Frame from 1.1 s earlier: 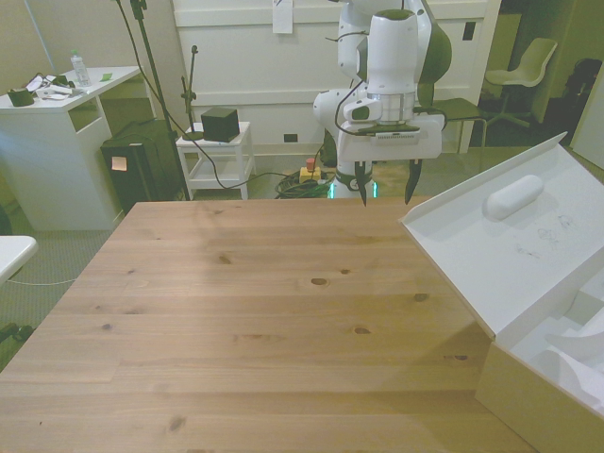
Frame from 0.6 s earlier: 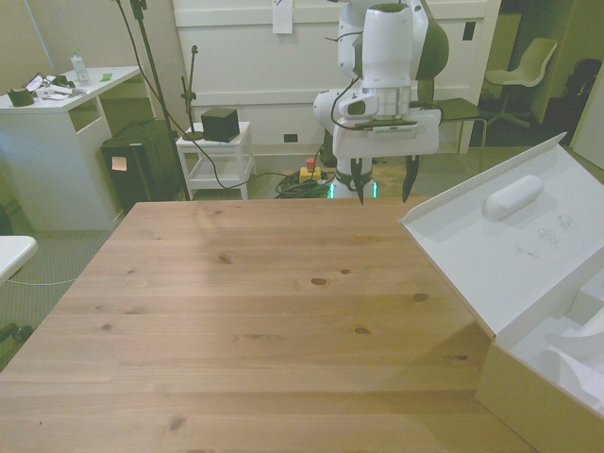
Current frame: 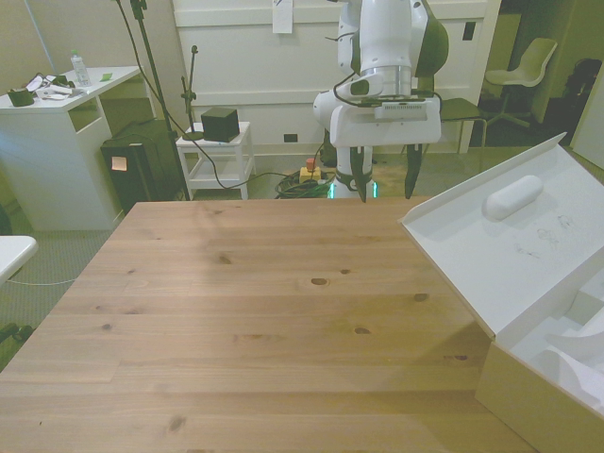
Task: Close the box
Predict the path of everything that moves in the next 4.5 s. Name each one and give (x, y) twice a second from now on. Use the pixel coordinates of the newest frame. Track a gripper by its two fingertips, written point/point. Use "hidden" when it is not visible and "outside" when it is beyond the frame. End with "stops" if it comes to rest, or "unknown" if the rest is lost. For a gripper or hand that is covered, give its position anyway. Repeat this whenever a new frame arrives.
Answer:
cardboard box with white interior: (531, 286) (531, 286) (531, 286) (536, 284) (542, 294) (547, 324) (552, 354) (554, 367) stops
gripper: (367, 198)/(407, 195) (381, 195)/(420, 189) (425, 172)/(463, 164) (486, 154)/(526, 150) (525, 138)/(571, 134) (588, 161)/outside outside outside outside (585, 131)/outside

